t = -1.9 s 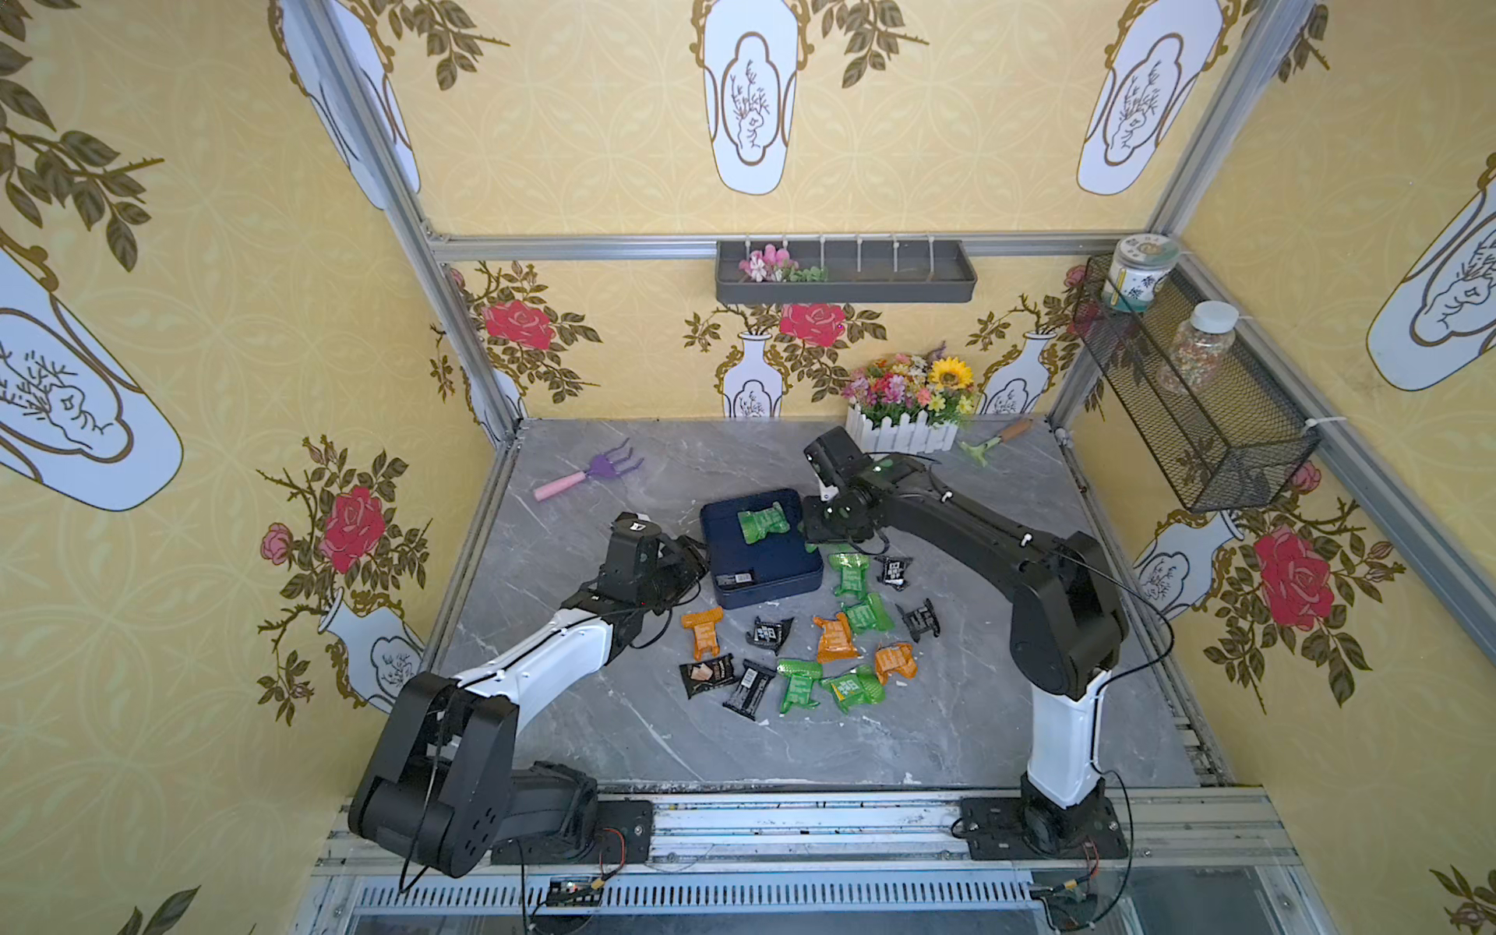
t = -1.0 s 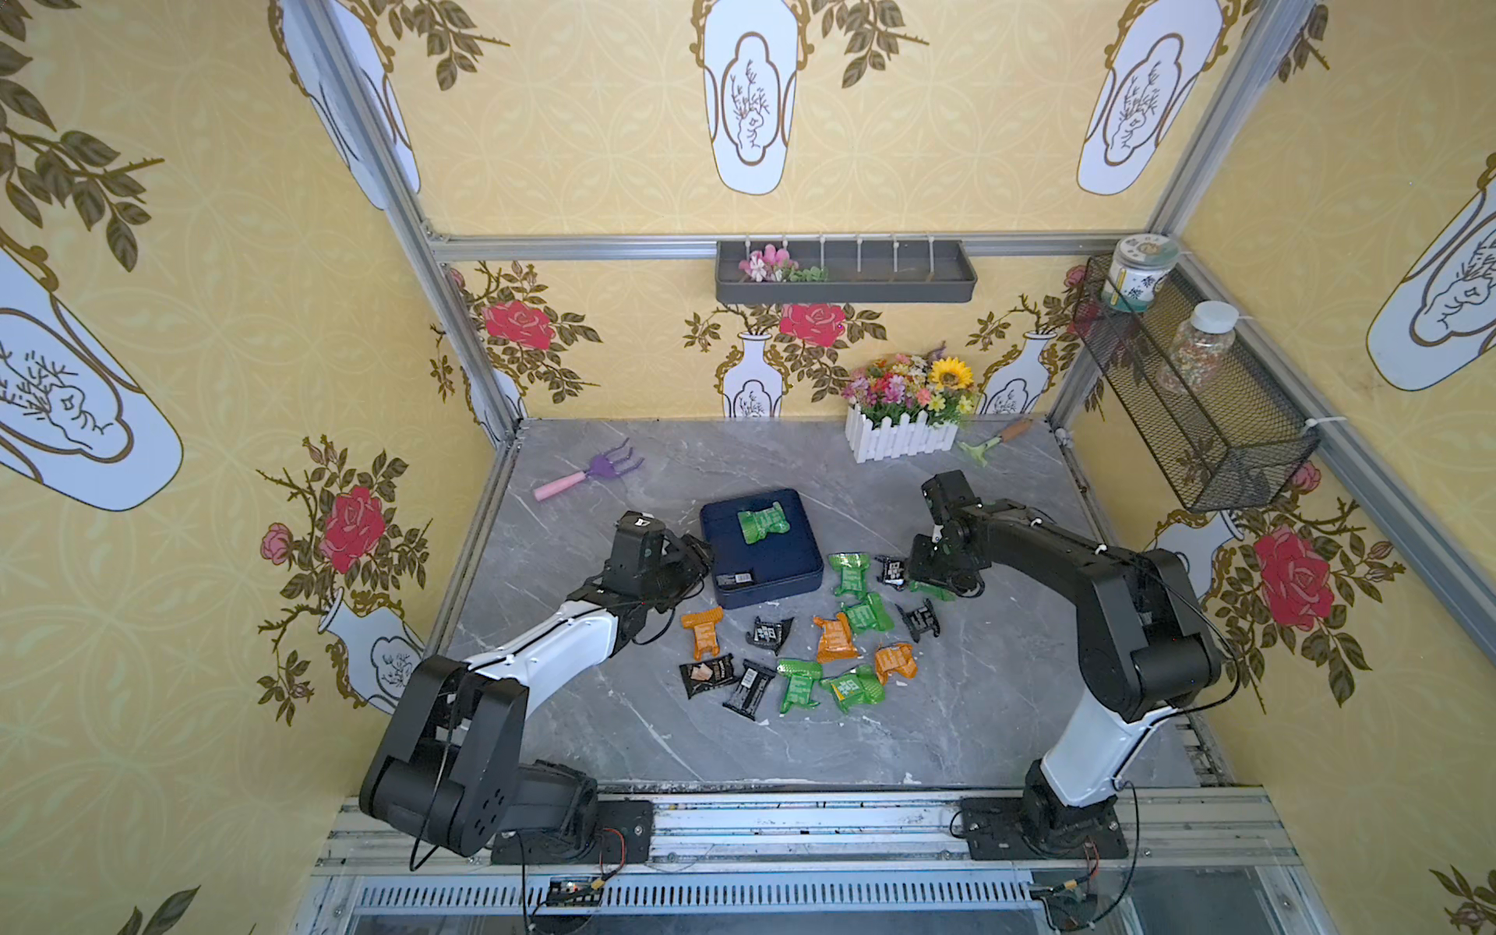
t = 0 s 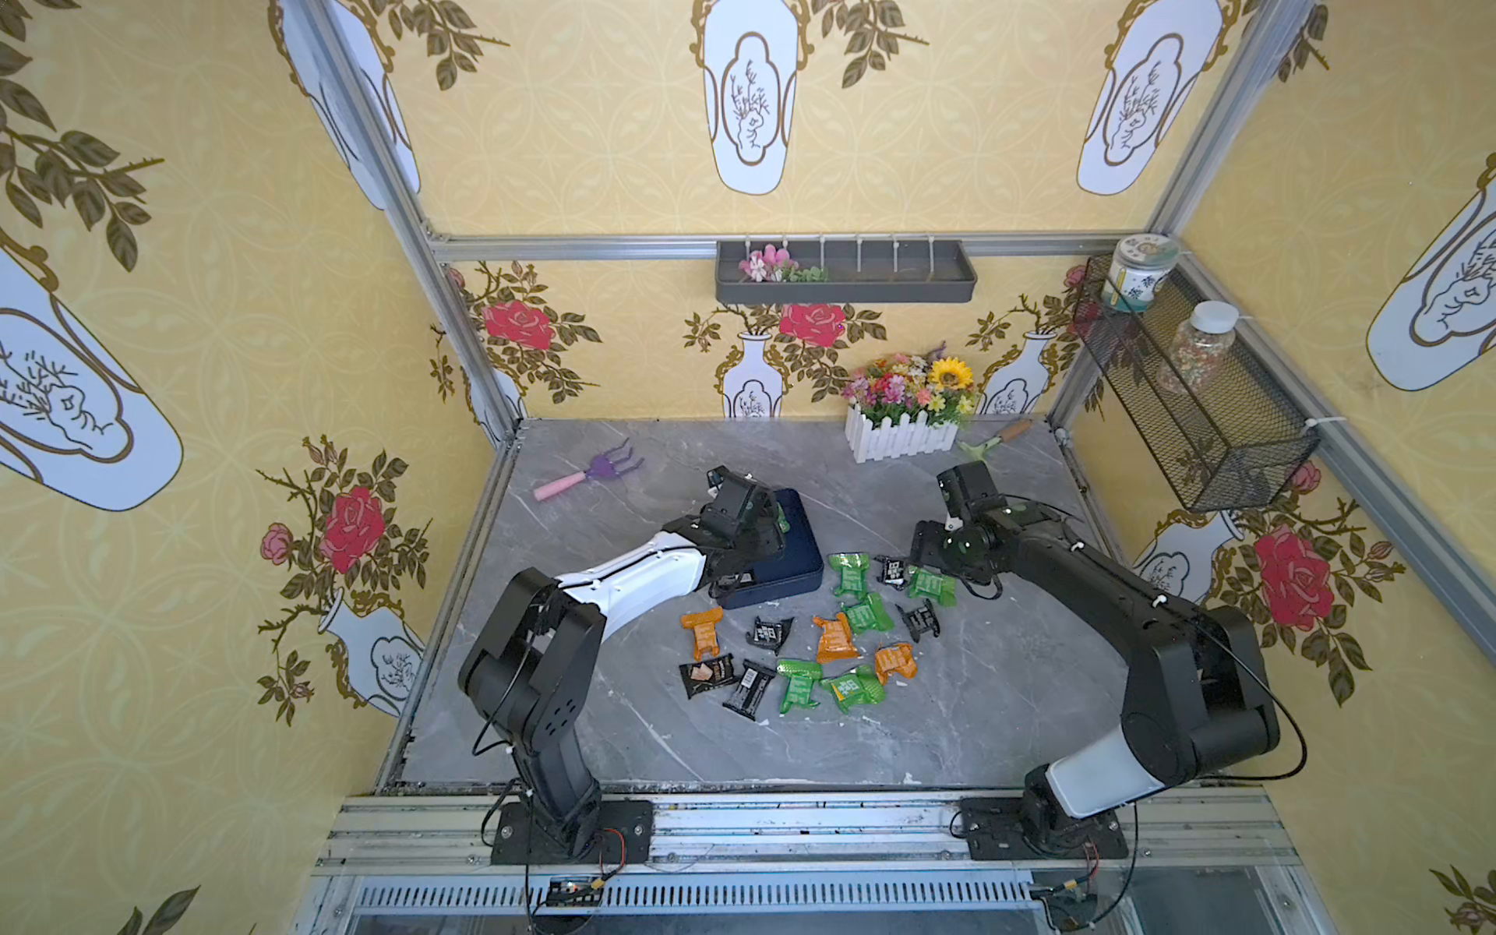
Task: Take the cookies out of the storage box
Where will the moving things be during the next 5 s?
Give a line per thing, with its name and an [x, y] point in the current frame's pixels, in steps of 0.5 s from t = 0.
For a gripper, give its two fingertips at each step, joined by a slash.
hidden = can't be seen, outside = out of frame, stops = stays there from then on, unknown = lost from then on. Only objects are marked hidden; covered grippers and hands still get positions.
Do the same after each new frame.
green cookie packet: [762, 521] hidden hidden hidden hidden hidden hidden [719, 555] [700, 584] [693, 595] [692, 596]
robot's left gripper: [742, 542]/[777, 528] [749, 527]/[783, 512] [753, 523]/[788, 510] [745, 529]/[783, 520] [756, 520]/[775, 516] [760, 511]/[771, 509] [756, 514]/[765, 511] [686, 550]/[693, 543] [684, 589]/[687, 581] [664, 582]/[676, 557] [690, 545]/[713, 523]
robot's right gripper: [913, 554]/[955, 566] [901, 561]/[942, 571] [909, 566]/[951, 576] [911, 563]/[953, 574] [914, 559]/[956, 570] [914, 555]/[956, 566] [916, 554]/[959, 565] [908, 554]/[950, 565] [899, 555]/[941, 564] [900, 552]/[943, 561] [877, 556]/[919, 563]

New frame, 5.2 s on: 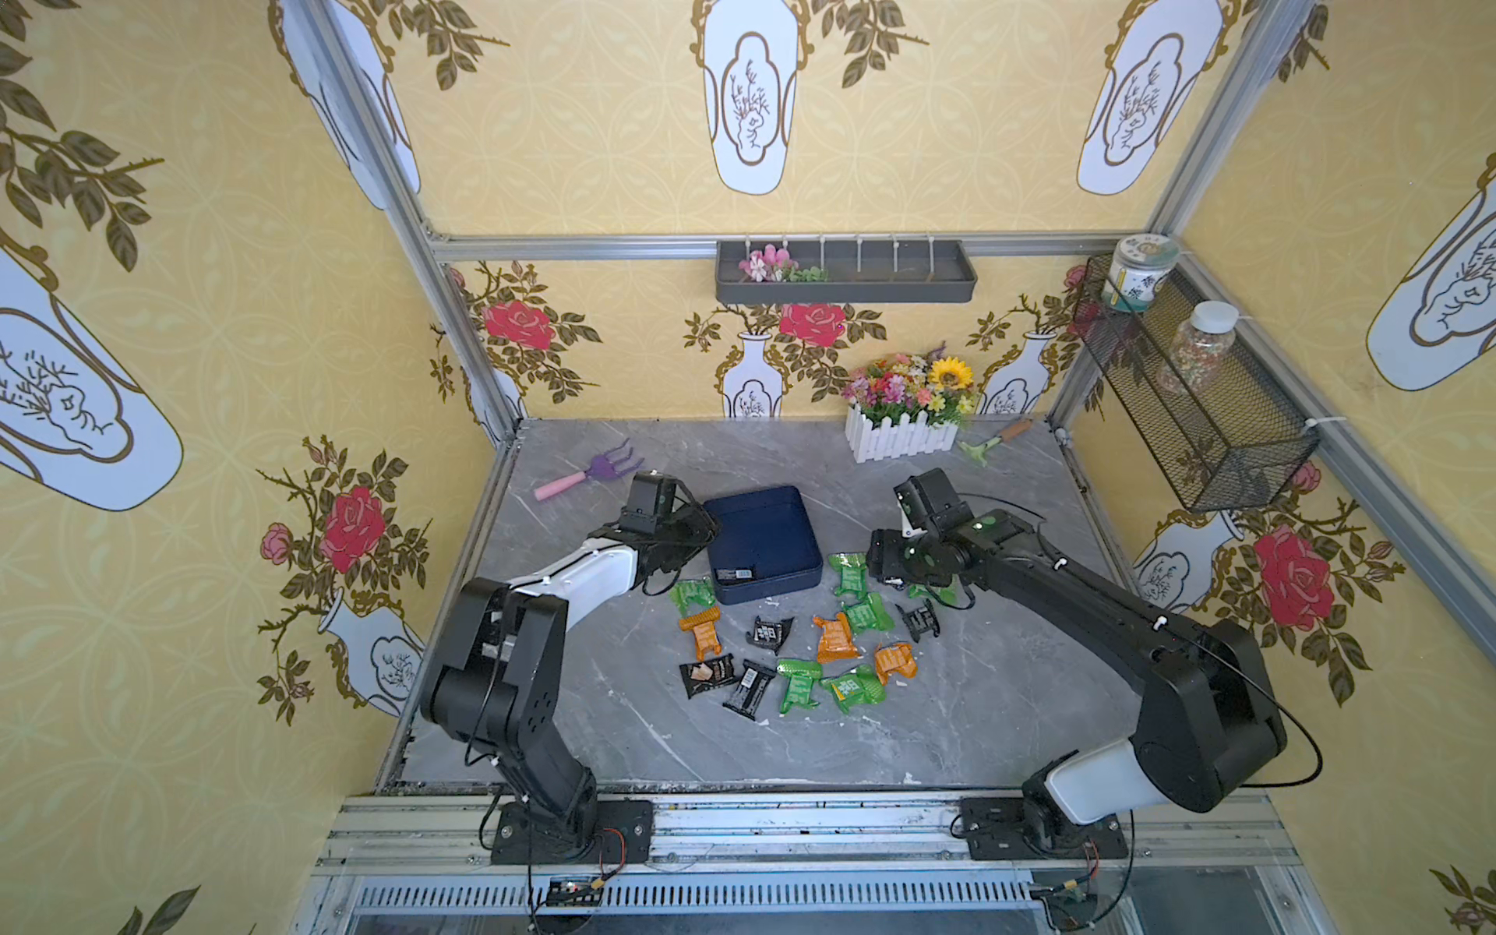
dark blue storage box: [762, 545] [767, 539] [773, 515] [781, 520] [786, 526] [788, 530] [786, 531] [782, 533] stops
black cookie packet with white label: [734, 575] [740, 570] [750, 554] hidden [763, 566] [766, 572] [769, 569] [780, 560] [827, 556] [863, 561] [829, 595]
robot's left gripper: [698, 542]/[720, 523] [710, 537]/[719, 531] [717, 528]/[719, 527] [716, 515]/[719, 515] [729, 522]/[731, 522] [730, 529]/[732, 528] [729, 530]/[730, 530] stops
robot's right gripper: [868, 560]/[909, 566] [848, 557]/[887, 563] [846, 552]/[886, 558] [848, 550]/[888, 556] [811, 550]/[844, 552] [774, 561]/[793, 565] [773, 565]/[781, 566] [782, 548]/[784, 548] [810, 543]/[811, 543] [856, 545]/[857, 546] [832, 600]/[833, 600]

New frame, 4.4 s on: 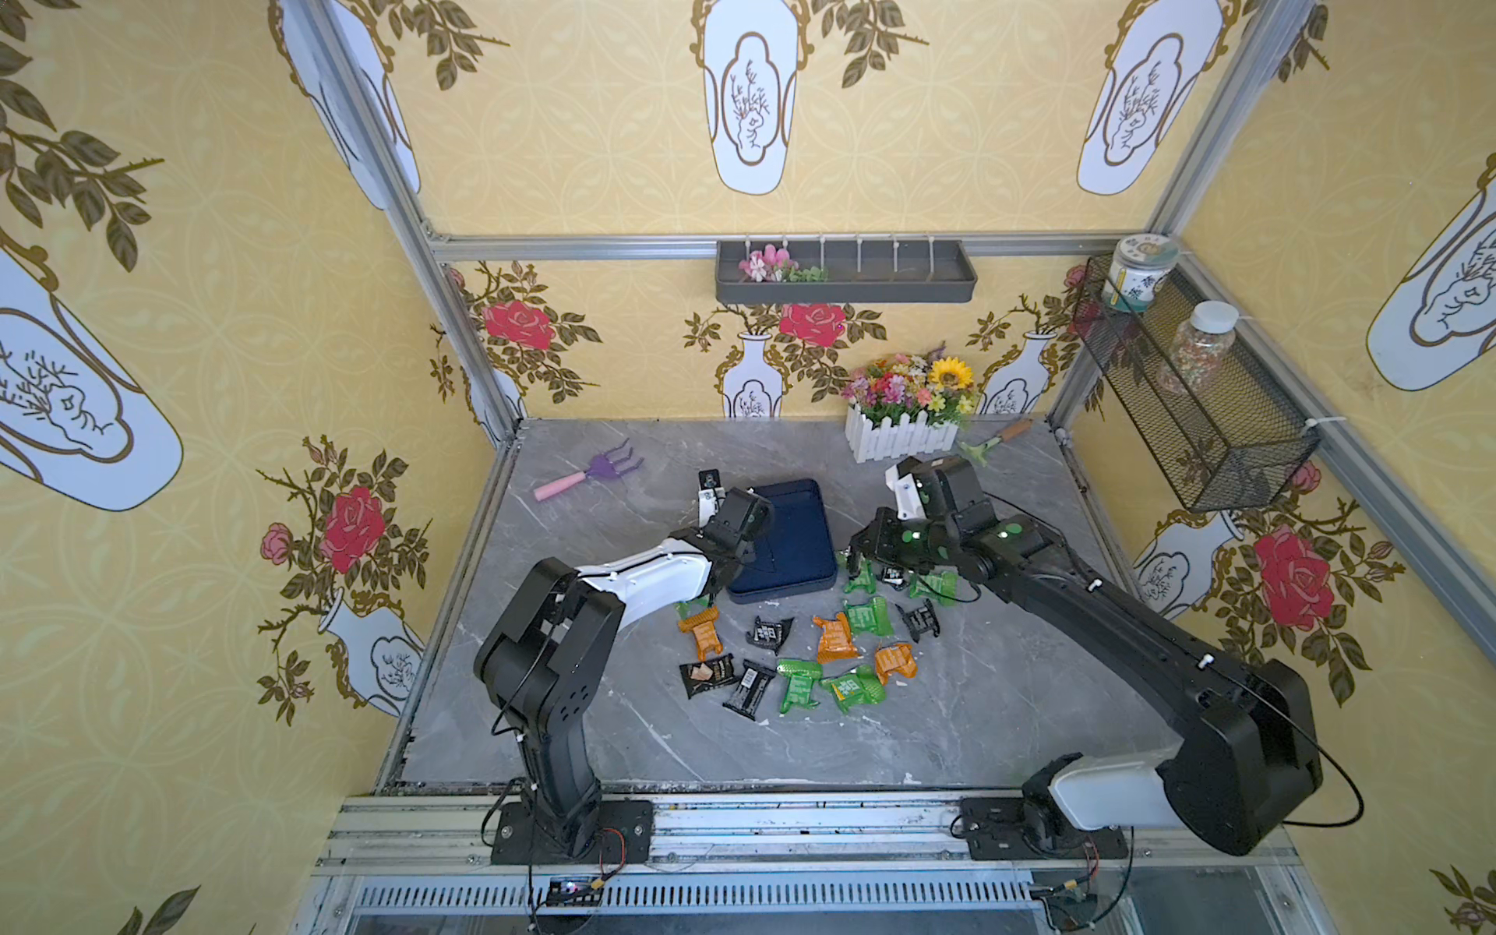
black cookie packet with white label: [867, 556] [833, 590] [799, 624] [785, 631] [795, 638] stops
robot's left gripper: [719, 534]/[721, 534] [718, 533]/[740, 529] [703, 516]/[726, 507] [695, 527]/[718, 515] [677, 535]/[697, 521] [654, 545]/[671, 529] [602, 531]/[634, 506] [549, 529]/[603, 505] [549, 539]/[603, 517] [541, 535]/[598, 514] [550, 586]/[607, 569]
robot's right gripper: [851, 542]/[853, 542] [836, 594]/[837, 594] [815, 608]/[817, 609] [809, 618]/[810, 619] [816, 625]/[817, 626] [812, 616]/[830, 619] [908, 534]/[954, 547] [987, 546]/[1039, 561] [982, 548]/[1033, 558] [969, 569]/[1023, 576] [969, 567]/[1023, 575]

